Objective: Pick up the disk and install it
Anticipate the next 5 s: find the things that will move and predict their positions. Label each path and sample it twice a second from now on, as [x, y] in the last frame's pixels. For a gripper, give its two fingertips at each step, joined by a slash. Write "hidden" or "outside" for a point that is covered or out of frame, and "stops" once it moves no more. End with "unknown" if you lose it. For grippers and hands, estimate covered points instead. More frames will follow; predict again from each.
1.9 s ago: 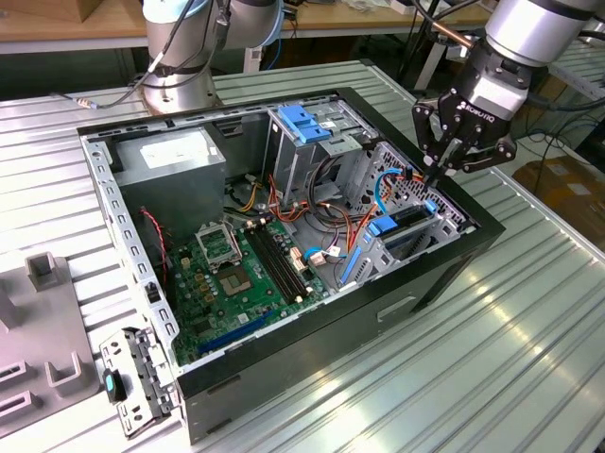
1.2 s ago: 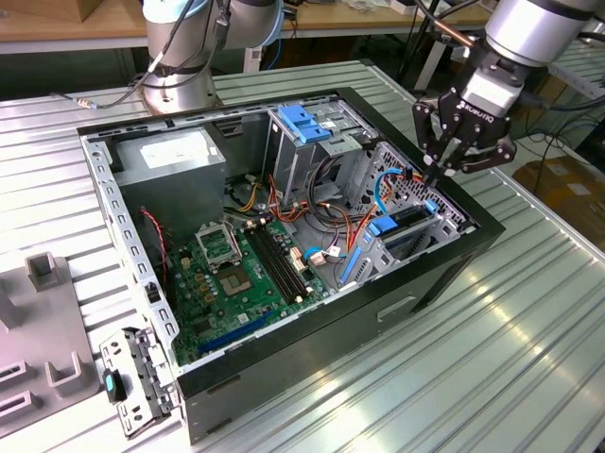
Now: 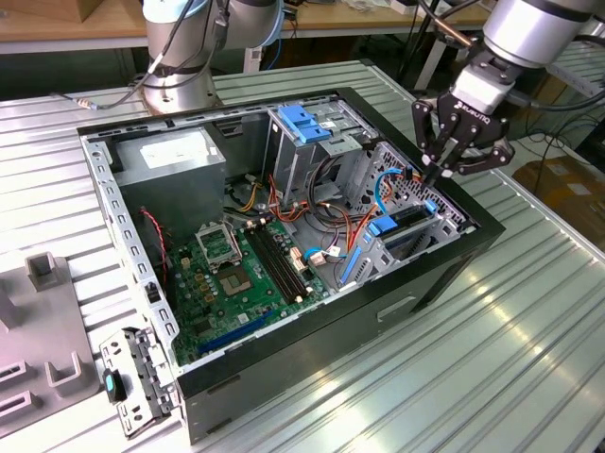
multicoloured SATA power cable: [409, 178] [409, 178] [408, 179] [407, 179] [405, 181] [402, 183] [400, 185] [400, 187] stops
gripper: [428, 178]/[432, 180] [427, 178]/[431, 181] [426, 179]/[430, 182] [426, 180]/[430, 183] [424, 182]/[428, 185] [420, 186]/[424, 189] [418, 189]/[421, 192] [419, 194]/[422, 197] stops

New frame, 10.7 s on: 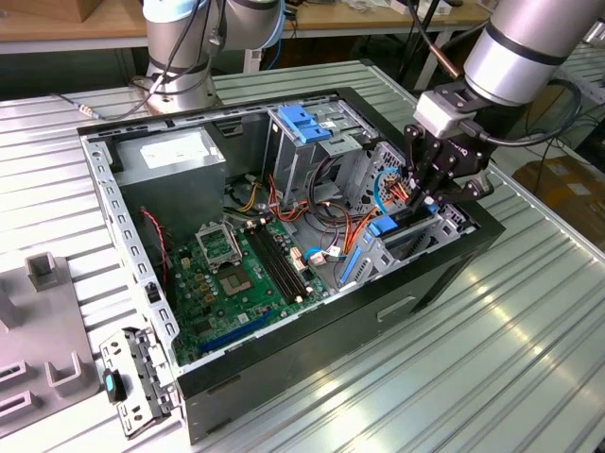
gripper: [415, 203]/[419, 206] [415, 203]/[419, 207] [416, 197]/[423, 204] [420, 200]/[420, 200] [420, 200]/[420, 200] [420, 200]/[420, 200] [420, 200]/[420, 200] [416, 202]/[416, 202] [409, 203]/[409, 203] [412, 195]/[413, 196] [413, 185]/[413, 186]

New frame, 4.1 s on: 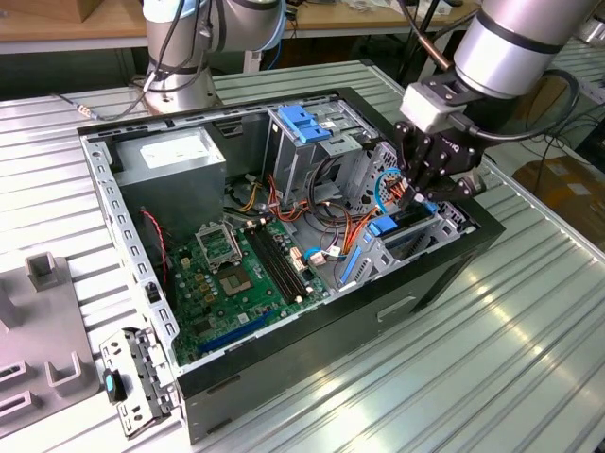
gripper: [410, 201]/[410, 201] [412, 194]/[412, 195] [414, 183]/[414, 183] [411, 175]/[412, 176] [402, 164]/[403, 164] [405, 158]/[405, 159] [408, 162]/[408, 162] [405, 165]/[412, 171] [404, 170]/[412, 176] [408, 177]/[412, 179] [408, 180]/[416, 186]

